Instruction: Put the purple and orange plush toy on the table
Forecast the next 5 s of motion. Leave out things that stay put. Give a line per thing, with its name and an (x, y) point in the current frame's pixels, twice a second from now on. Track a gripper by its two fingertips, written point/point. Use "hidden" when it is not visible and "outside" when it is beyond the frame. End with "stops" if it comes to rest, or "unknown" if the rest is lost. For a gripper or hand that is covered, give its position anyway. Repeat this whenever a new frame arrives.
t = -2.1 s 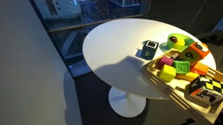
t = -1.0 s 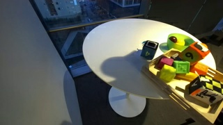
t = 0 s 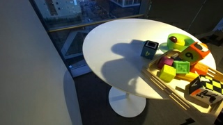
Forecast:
gripper: outside outside outside (196, 9)/(187, 13) (187, 19)/(180, 23) (185, 27)/(181, 32) (182, 32)/(178, 38) (179, 35)/(176, 41) (176, 35)/(173, 42) (174, 36)/(173, 43) (174, 38)/(173, 42)

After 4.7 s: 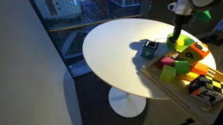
dark purple plum: (173, 40) (174, 39) (179, 34) (184, 31) (191, 31) (195, 33) (195, 36) (196, 38) stops
gripper: (174, 38)/(173, 43) (175, 36)/(174, 40) (180, 31)/(178, 35) (188, 28)/(186, 32) (196, 28)/(194, 32) (198, 30)/(196, 34) (199, 33)/(197, 37) (199, 36)/(197, 39) (199, 36)/(196, 40) (199, 34)/(195, 40) (197, 31)/(193, 37)

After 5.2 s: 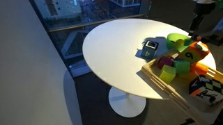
green plastic bowl: (179, 42) (179, 42) (179, 42) (179, 42) (179, 42) (179, 42) (179, 42) (180, 43) (183, 44) stops
yellow lemon: (180, 43) (180, 43) (180, 43) (180, 43) (180, 43) (180, 43) (180, 43) (180, 43) (182, 46) stops
gripper: (195, 30)/(191, 36) (189, 31)/(183, 36) (186, 32)/(178, 36) (186, 35)/(177, 38) (187, 36)/(177, 40) (186, 37)/(177, 41) (185, 40)/(176, 44) (183, 40)/(174, 44) (181, 44)/(175, 46) (180, 44)/(176, 46) (180, 42)/(176, 44)

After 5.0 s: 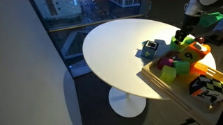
red toy fruit: (178, 43) (179, 41) (187, 40) (195, 39) (204, 40) (209, 45) (209, 50) (207, 54) (204, 57) (203, 59) (203, 61)
gripper: (180, 42)/(176, 44) (182, 39)/(178, 41) (187, 37)/(183, 39) (196, 36)/(192, 38) (209, 38)/(206, 40) (216, 44)/(214, 46) (216, 49)/(214, 52) (210, 52)/(208, 55) (206, 55)/(205, 58) (206, 56)/(204, 60) (208, 52)/(205, 58)

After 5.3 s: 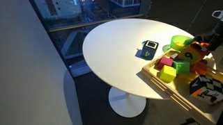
purple and orange plush cube: (194, 53) (194, 53) (194, 53) (194, 53) (194, 53) (194, 53) (194, 53) (194, 53) (193, 53) (189, 51) (185, 49)
red toy fruit: (203, 62) (206, 64) (210, 65) (212, 65) stops
gripper: (208, 49)/(205, 55) (210, 44)/(206, 49) (209, 41)/(206, 44) (206, 40)/(204, 44) (207, 43)/(207, 46) (210, 46)/(211, 48) (214, 48)/(216, 51) (215, 51)/(218, 55) (208, 51)/(210, 56) (201, 52)/(202, 57) (196, 49)/(195, 54)

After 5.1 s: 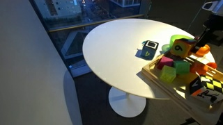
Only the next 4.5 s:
purple and orange plush cube: (184, 48) (180, 46) (175, 44) (164, 43) (159, 41) stops
gripper: (195, 47)/(193, 53) (191, 44)/(188, 49) (187, 41)/(182, 46) (181, 30)/(173, 33) (180, 29)/(172, 32) (188, 31)/(180, 34) (202, 27)/(193, 32) (222, 25)/(213, 31) outside outside

